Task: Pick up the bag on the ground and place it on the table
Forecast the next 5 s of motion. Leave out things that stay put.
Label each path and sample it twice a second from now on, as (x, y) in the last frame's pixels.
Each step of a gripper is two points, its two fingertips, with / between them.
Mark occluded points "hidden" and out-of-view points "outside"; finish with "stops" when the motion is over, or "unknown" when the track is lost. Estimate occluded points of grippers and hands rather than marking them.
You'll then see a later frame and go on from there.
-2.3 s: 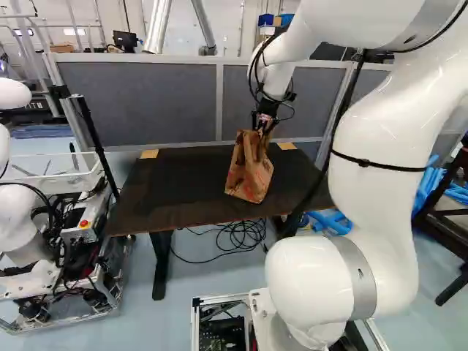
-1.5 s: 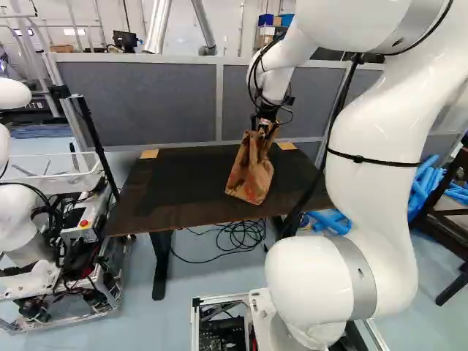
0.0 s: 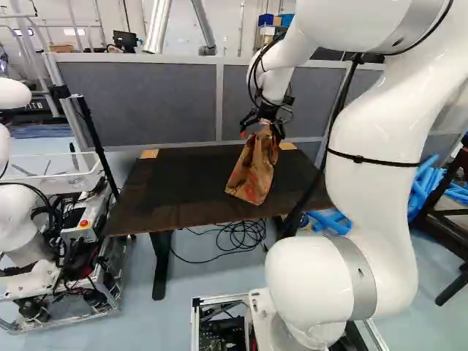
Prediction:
brown paper bag: (253, 166) (253, 165) (253, 165) (253, 165) (253, 165) (253, 165) (253, 165) (250, 159) (248, 151) (245, 143) (243, 139)
robot's right gripper: (244, 139)/(271, 149) (245, 133)/(272, 143) (245, 128)/(274, 138) (246, 125)/(276, 135) (246, 120)/(278, 131) (247, 115)/(281, 126) stops

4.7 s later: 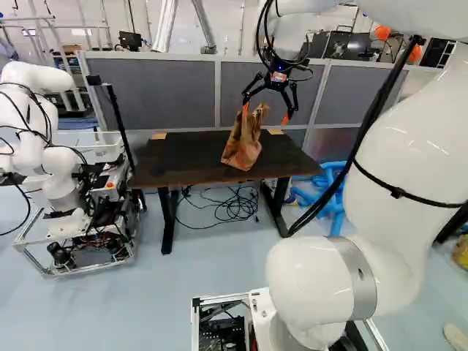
robot's right gripper: (247, 115)/(281, 125) (247, 115)/(281, 125) (247, 115)/(281, 125) (247, 115)/(280, 126) (247, 117)/(280, 128) (246, 122)/(278, 132) (245, 127)/(276, 137) (245, 134)/(275, 142) (244, 141)/(273, 147) (243, 147)/(273, 150) (242, 152)/(273, 153)

